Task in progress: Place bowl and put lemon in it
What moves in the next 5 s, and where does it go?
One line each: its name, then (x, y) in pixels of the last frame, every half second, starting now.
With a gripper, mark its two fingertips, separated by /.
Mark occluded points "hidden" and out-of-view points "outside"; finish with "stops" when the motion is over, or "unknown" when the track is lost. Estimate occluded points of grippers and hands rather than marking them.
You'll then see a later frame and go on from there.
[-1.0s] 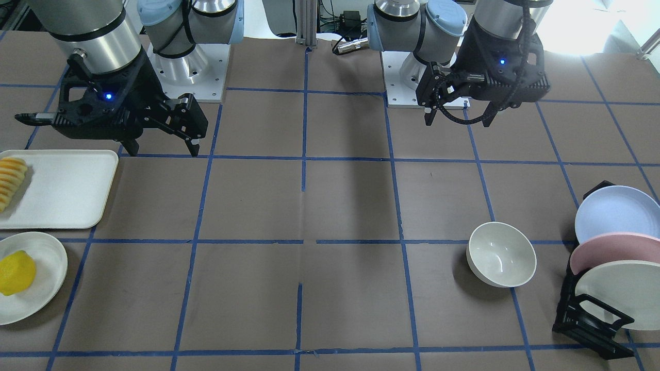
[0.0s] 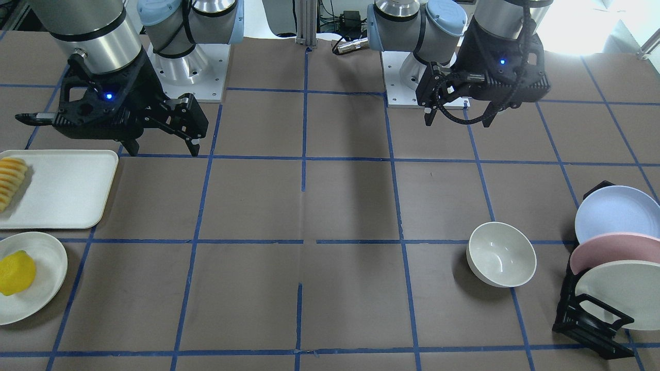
white bowl: (501, 255) (501, 255) (501, 255) (501, 255) (501, 255) (493, 253) (481, 251) (468, 249) (415, 245) (357, 242) (311, 239)
yellow lemon: (15, 273) (15, 273) (15, 273) (15, 273) (15, 273) hidden hidden hidden hidden hidden (170, 207)
robot's left gripper: (481, 126)/(429, 124) (505, 155)/(455, 154) (550, 216)/(507, 213) (547, 252)/(509, 248) (541, 262)/(506, 257) (531, 262)/(507, 259) (520, 259)/(520, 259) (495, 251)/(495, 251) (392, 250)/(392, 250) (347, 239)/(347, 239) (341, 234)/(336, 235)
robot's right gripper: (196, 153)/(141, 153) (186, 154)/(130, 153) (87, 179)/(29, 179) (12, 248)/outside (29, 268)/outside (37, 271)/outside (22, 270)/outside outside (6, 199)/outside (96, 199)/(60, 202) (190, 203)/(157, 203)

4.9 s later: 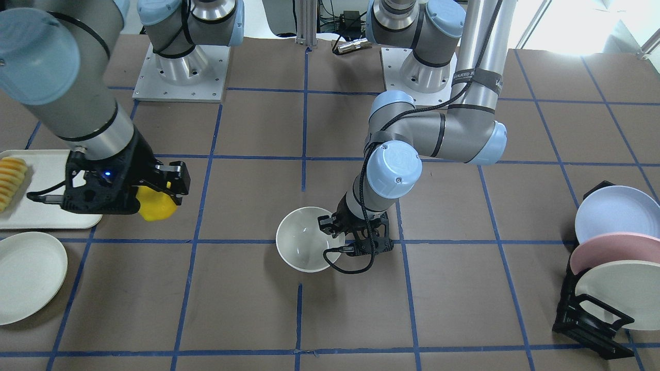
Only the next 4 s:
yellow lemon: (156, 202) (232, 230) (274, 237) (312, 242) (313, 249) (313, 246) stops
robot's left gripper: (339, 234)/(337, 234) (392, 231)/(362, 232) (446, 190)/(399, 189) (454, 156)/(405, 153) (480, 137)/(430, 133) (490, 133)/(440, 130) (488, 135)/(438, 131) stops
robot's right gripper: (177, 201)/(144, 201) (251, 227)/(220, 225) (318, 241)/(290, 240) (324, 241)/(299, 240) (328, 239)/(294, 238) (323, 214)/(280, 212) (239, 178)/(187, 174) (190, 148)/(134, 143) (193, 147)/(138, 141)

